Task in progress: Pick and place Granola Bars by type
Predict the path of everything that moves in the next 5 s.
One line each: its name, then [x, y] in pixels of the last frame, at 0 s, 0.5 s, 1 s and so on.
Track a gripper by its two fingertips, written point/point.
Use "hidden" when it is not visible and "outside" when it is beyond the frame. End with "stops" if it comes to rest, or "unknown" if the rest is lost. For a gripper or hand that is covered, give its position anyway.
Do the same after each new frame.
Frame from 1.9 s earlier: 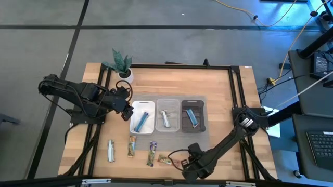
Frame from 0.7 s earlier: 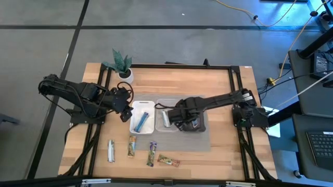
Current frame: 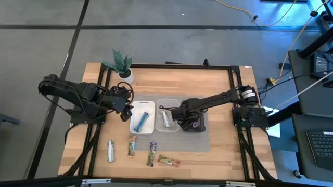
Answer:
robot's left gripper: [130, 102]/[133, 107] [130, 102]/[133, 107] [130, 102]/[133, 107] [130, 102]/[133, 107] [122, 123]/[127, 126] [111, 141]/[117, 143] [110, 143]/[116, 145] [105, 148]/[114, 150] [108, 151]/[116, 153] [110, 151]/[117, 153] [111, 151]/[115, 152]
robot's right gripper: [192, 121]/[195, 118] [194, 122]/[197, 120] [193, 121]/[198, 117] [188, 117]/[193, 112] [191, 137]/[191, 130] [197, 138]/[195, 131] [196, 138]/[195, 131] [194, 138]/[193, 131] stops

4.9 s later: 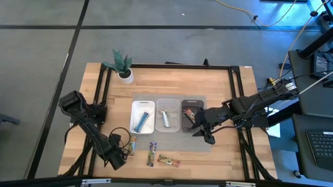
silver granola bar: hidden hidden [145, 117] [153, 117] [161, 117] [168, 117] stops
robot's left gripper: [112, 151]/[115, 153] [120, 141]/[123, 142] [145, 119]/[146, 121] [160, 110]/[162, 113] [166, 110]/[168, 113] [167, 113]/[169, 116] [166, 114]/[170, 118] [158, 103]/[163, 109] [141, 115]/[145, 121] [137, 120]/[140, 127] [137, 120]/[140, 127]
robot's right gripper: [193, 136]/[192, 129] [193, 136]/[192, 129] [191, 133]/[191, 126] [192, 133]/[192, 126] [192, 133]/[192, 126] [193, 133]/[193, 126] [192, 133]/[193, 126] [190, 138]/[190, 131] [175, 153]/[174, 146] [171, 161]/[172, 154] [167, 166]/[170, 156]

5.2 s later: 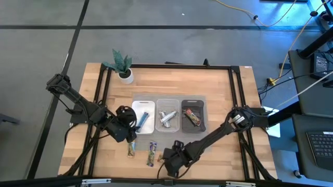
red and green granola bar: [169, 161] [169, 161] [169, 161] [175, 150] [191, 122] hidden hidden hidden hidden [189, 118] [189, 118]
robot's left gripper: [137, 120]/[140, 127] [137, 120]/[140, 127] [137, 120]/[140, 127] [137, 120]/[140, 127] [136, 122]/[139, 129] [136, 122]/[139, 129] [136, 122]/[139, 129] [136, 123]/[139, 130] [135, 124]/[139, 130] [129, 136]/[133, 141] [127, 143]/[134, 146]
robot's right gripper: [168, 166]/[171, 155] [168, 166]/[170, 155] [169, 165]/[170, 157] [171, 163]/[172, 158] [180, 134]/[184, 130] [193, 120]/[197, 118] [190, 119]/[194, 117] [193, 120]/[197, 117] [193, 118]/[197, 114] [198, 119]/[201, 113] [202, 113]/[204, 107]

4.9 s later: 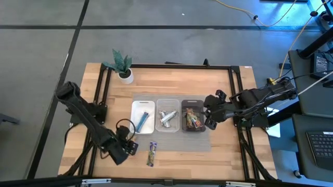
orange granola bar: hidden hidden hidden hidden hidden [162, 121] [168, 116] [168, 117] [168, 118] [174, 120] [174, 120]
robot's left gripper: [127, 143]/[133, 146] [128, 144]/[135, 146] [128, 147]/[134, 148] [126, 150]/[129, 151] [135, 139]/[137, 140] [163, 120]/[164, 122] [166, 116]/[168, 117] [166, 116]/[168, 118] [165, 117]/[168, 119] [168, 121]/[172, 124] [154, 142]/[159, 146]

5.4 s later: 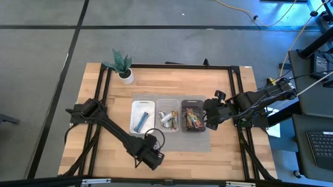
purple granola bar: hidden hidden [151, 151] [148, 140] [144, 128] [143, 122] [144, 118] [145, 117] [148, 117] [151, 116] [151, 116]
robot's left gripper: [150, 151]/[156, 154] [148, 150]/[154, 152] [149, 151]/[154, 154] [149, 153]/[153, 155] [149, 144]/[152, 146] [140, 112]/[144, 113] [144, 113]/[147, 115] [143, 114]/[146, 115] [143, 114]/[146, 116] [145, 105]/[149, 110] [148, 108]/[148, 114]
robot's right gripper: [204, 113]/[206, 107] [205, 115]/[207, 109] [205, 115]/[207, 109] [205, 115]/[207, 109] [205, 115]/[207, 109] [201, 117]/[203, 110] [201, 116]/[203, 111] [200, 116]/[203, 111] [201, 118]/[203, 112] [202, 122]/[204, 117] [197, 124]/[197, 118]

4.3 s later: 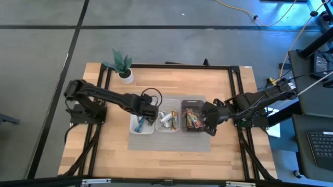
robot's left gripper: [143, 110]/[148, 113] [152, 109]/[153, 115] [139, 104]/[139, 109] [132, 104]/[133, 108] [128, 101]/[128, 106] [128, 95]/[129, 100] [131, 95]/[132, 100] stops
robot's right gripper: [203, 123]/[205, 117] [199, 121]/[200, 115] [203, 117]/[203, 112] [208, 113]/[208, 109] [212, 112]/[211, 107] [209, 105]/[209, 100] [208, 102]/[208, 97] stops

